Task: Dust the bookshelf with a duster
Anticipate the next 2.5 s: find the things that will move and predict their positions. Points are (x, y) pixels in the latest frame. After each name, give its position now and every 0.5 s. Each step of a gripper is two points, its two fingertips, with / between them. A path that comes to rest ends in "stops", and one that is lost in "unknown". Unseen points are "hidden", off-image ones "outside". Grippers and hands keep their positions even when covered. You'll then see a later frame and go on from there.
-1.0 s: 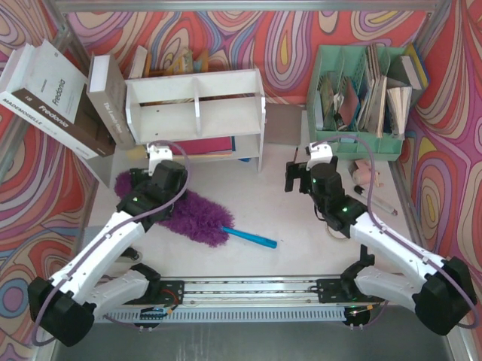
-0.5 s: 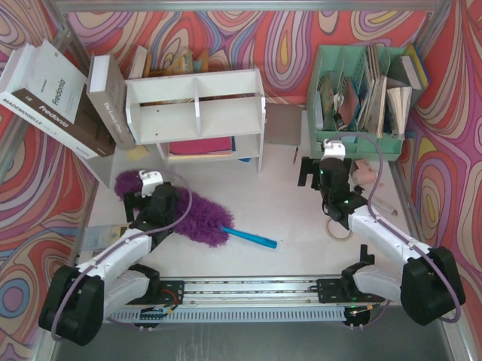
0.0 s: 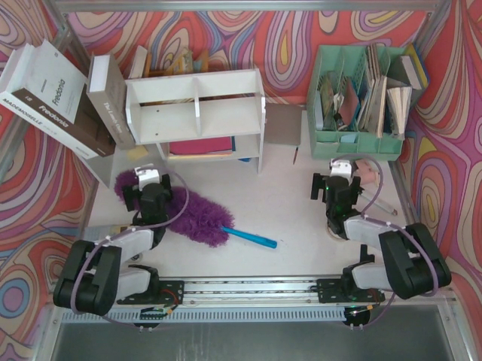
robot's left gripper: (133, 192)/(158, 185) (136, 185)/(162, 180) (135, 186)/(159, 179) (137, 184)/(161, 177) (144, 179)/(167, 175) (144, 179)/(167, 175)
robot's right gripper: (321, 185)/(346, 187) (315, 177)/(340, 177) (309, 177)/(333, 174) stops

